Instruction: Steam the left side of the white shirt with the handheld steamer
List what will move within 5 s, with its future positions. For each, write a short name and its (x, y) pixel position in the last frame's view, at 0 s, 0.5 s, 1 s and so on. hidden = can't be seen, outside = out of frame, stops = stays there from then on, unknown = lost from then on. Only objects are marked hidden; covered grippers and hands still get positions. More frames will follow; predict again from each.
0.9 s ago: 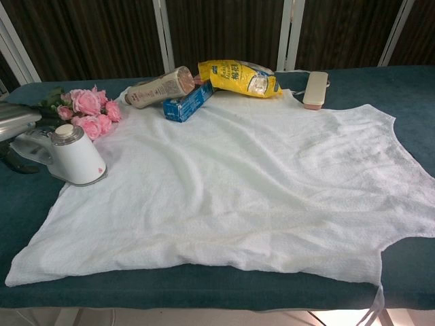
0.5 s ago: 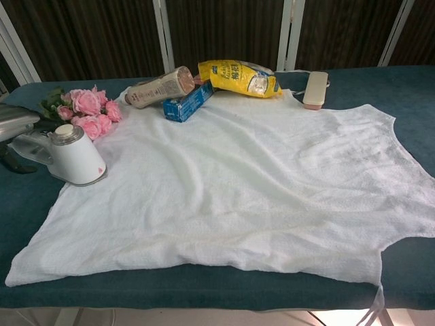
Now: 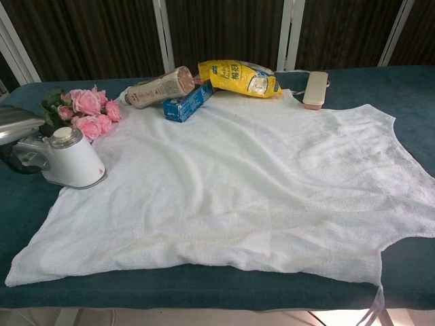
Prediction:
white handheld steamer: (65, 158) (65, 163) (74, 165) (86, 156) (91, 133) (124, 124) (188, 133) (184, 144) (155, 135) (144, 133) (156, 153)
robot's left hand: (47, 159) (51, 159) (61, 152) (71, 149) (71, 126) (101, 122) (175, 134) (167, 138) (134, 124) (126, 123) (138, 146)

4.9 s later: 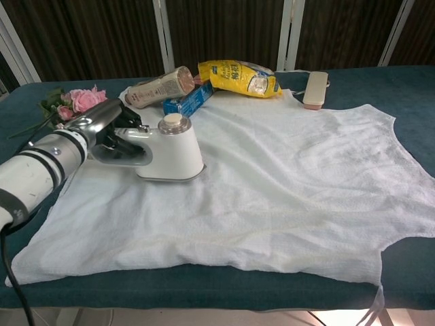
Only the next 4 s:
white handheld steamer: (158, 149) (147, 168) (120, 132) (128, 135) (109, 146) (78, 147) (53, 146) (57, 155) (58, 154)
robot's left hand: (137, 138) (125, 153) (99, 121) (106, 126) (94, 159) (44, 118) (23, 139) (41, 139) (4, 124)

